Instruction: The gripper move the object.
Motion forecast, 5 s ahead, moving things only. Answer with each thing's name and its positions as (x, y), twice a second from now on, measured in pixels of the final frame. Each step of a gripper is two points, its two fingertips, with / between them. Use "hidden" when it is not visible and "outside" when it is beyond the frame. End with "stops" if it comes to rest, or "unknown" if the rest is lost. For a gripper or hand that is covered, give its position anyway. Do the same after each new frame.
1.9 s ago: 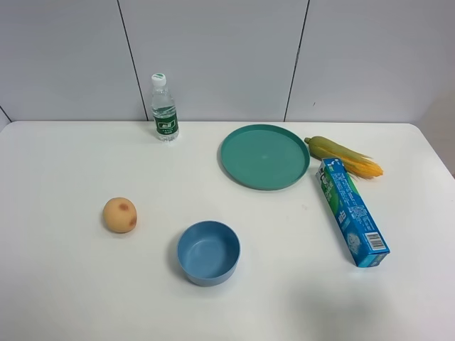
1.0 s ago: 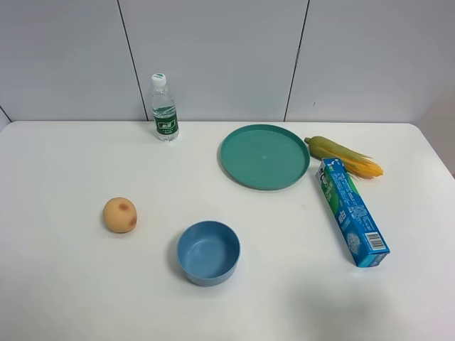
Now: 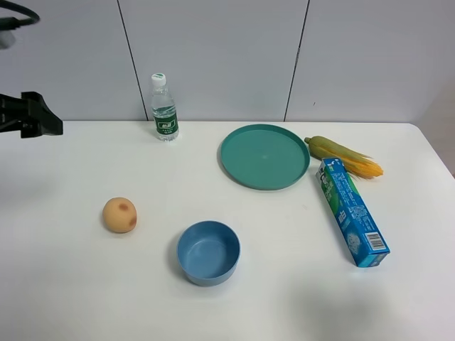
tan potato: (119, 215) (119, 215) (119, 215) (122, 212) (132, 194) (143, 177) (161, 163) (216, 166) (270, 169) (286, 187) (290, 206)
black robot gripper: (60, 132)/(46, 110) (97, 166)/(90, 142) (123, 198)/(122, 175) (136, 207)/(134, 185) (149, 192)/(142, 178) (162, 176)/(150, 171) (182, 165)/(165, 167) (239, 179)/(222, 173) (295, 193)/(278, 180) (309, 215)/(293, 198) (311, 223)/(304, 204)

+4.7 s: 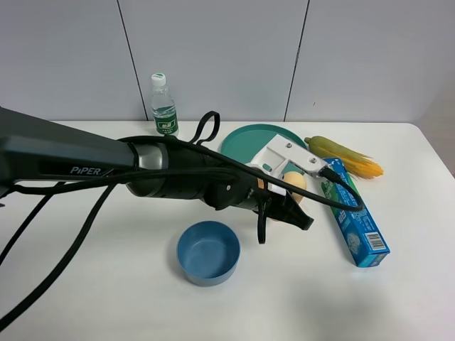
tan potato: (287, 197) (292, 213) (296, 225) stops
black robot gripper: (309, 226)/(294, 207) (312, 221)/(311, 202) (310, 200)/(314, 181) (204, 125)/(202, 107) (124, 68)/(116, 51) outside outside outside outside outside outside

